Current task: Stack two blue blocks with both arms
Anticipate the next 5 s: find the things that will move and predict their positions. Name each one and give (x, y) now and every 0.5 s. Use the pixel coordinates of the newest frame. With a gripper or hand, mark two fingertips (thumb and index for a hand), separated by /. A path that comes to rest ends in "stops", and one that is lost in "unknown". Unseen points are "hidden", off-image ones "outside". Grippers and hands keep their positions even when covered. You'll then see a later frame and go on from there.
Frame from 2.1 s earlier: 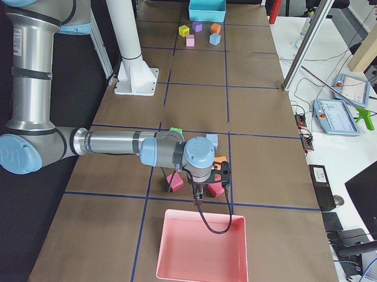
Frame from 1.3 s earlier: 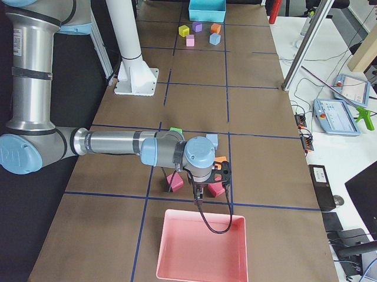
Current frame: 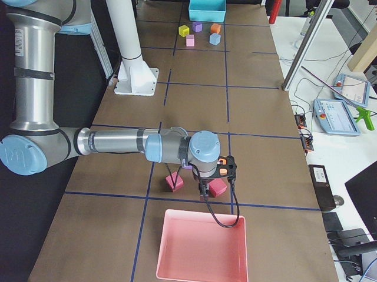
light blue block: hidden (211, 142) (211, 142) (211, 142) (211, 142) (211, 142) (211, 142) (211, 142) (213, 141) (214, 133) (212, 111)
robot's right gripper: (203, 174)/(204, 196) (219, 157)/(223, 178) (222, 128)/(226, 146) (218, 124)/(220, 139) (213, 128)/(215, 142) (209, 133)/(211, 146) (208, 134)/(211, 147) (210, 135)/(212, 148) (211, 139)/(212, 148) (215, 130)/(216, 139) (217, 101)/(218, 108)

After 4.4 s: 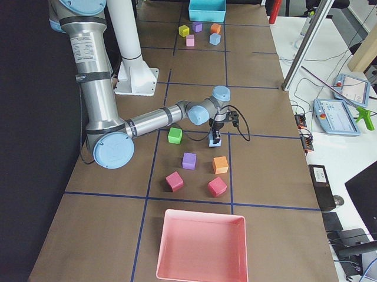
light blue block: (215, 139) (212, 117) (210, 96) (208, 78) (208, 79) (208, 80) (209, 80) (209, 80) (209, 80) hidden hidden
robot's left gripper: outside outside outside outside outside outside outside outside outside (216, 8)/(210, 13) (217, 25)/(211, 30)
robot's right gripper: (213, 135)/(215, 144) (218, 110)/(220, 118) (212, 84)/(212, 90) (207, 76)/(207, 81) (208, 78)/(208, 83) (208, 78)/(208, 83) (208, 75)/(208, 83) (209, 59)/(208, 68) (213, 62)/(214, 72) (225, 86)/(231, 97) (231, 113)/(240, 127)

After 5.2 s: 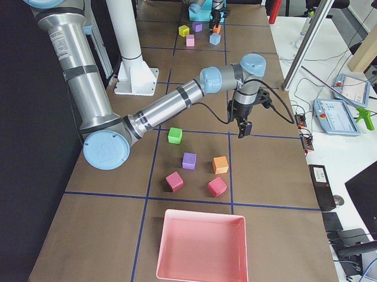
light blue block: (215, 39) (215, 39) (215, 39) (215, 39) (215, 39) (216, 31) (219, 33) (217, 41) (212, 53) (212, 60) (212, 68)
robot's left gripper: (216, 28)/(211, 33) (218, 31)/(213, 36) (218, 34)/(213, 39) (216, 36)/(212, 41) (215, 38)/(212, 41) (217, 30)/(214, 33) (220, 29)/(218, 32) (217, 38)/(216, 42) (210, 52)/(209, 56) (209, 63)/(208, 67) (210, 68)/(210, 72)
robot's right gripper: (231, 122)/(240, 137) (232, 128)/(241, 143) (232, 128)/(241, 144) (232, 128)/(241, 144) (232, 128)/(242, 144) (229, 133)/(236, 150) (217, 156)/(220, 175) (211, 178)/(213, 199) (211, 181)/(213, 203) stops

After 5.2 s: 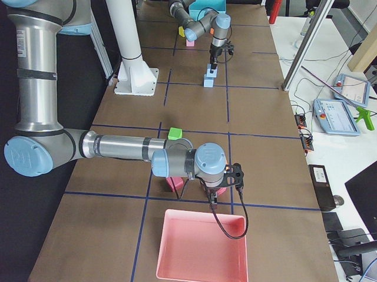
robot's left gripper: (210, 69)/(211, 73) (209, 70)/(210, 74) (208, 71)/(208, 75) (207, 71)/(208, 75) (207, 71)/(208, 75) (207, 71)/(208, 75) (207, 68)/(208, 76) (208, 67)/(208, 74) (206, 52)/(207, 59) (206, 33)/(206, 40) (214, 13)/(212, 20)

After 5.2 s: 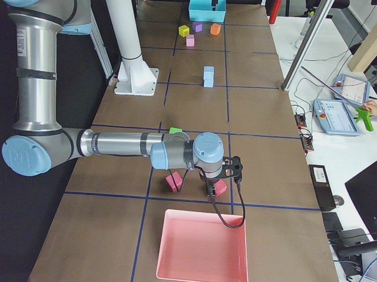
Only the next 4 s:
reacher tool with green handle: (348, 102) (348, 102) (348, 102) (348, 102) (349, 99) (350, 94) (351, 94) (350, 96) (350, 98)
hand on the right: (365, 106)/(361, 107) (363, 106)/(360, 109) (361, 106)/(358, 110) (359, 106)/(356, 111) (360, 105)/(356, 112) (364, 104)/(359, 113) (364, 106)/(359, 115) (363, 110)/(359, 118) (363, 113)/(358, 121)
robot's left gripper: (216, 5)/(213, 12) outside outside outside stops

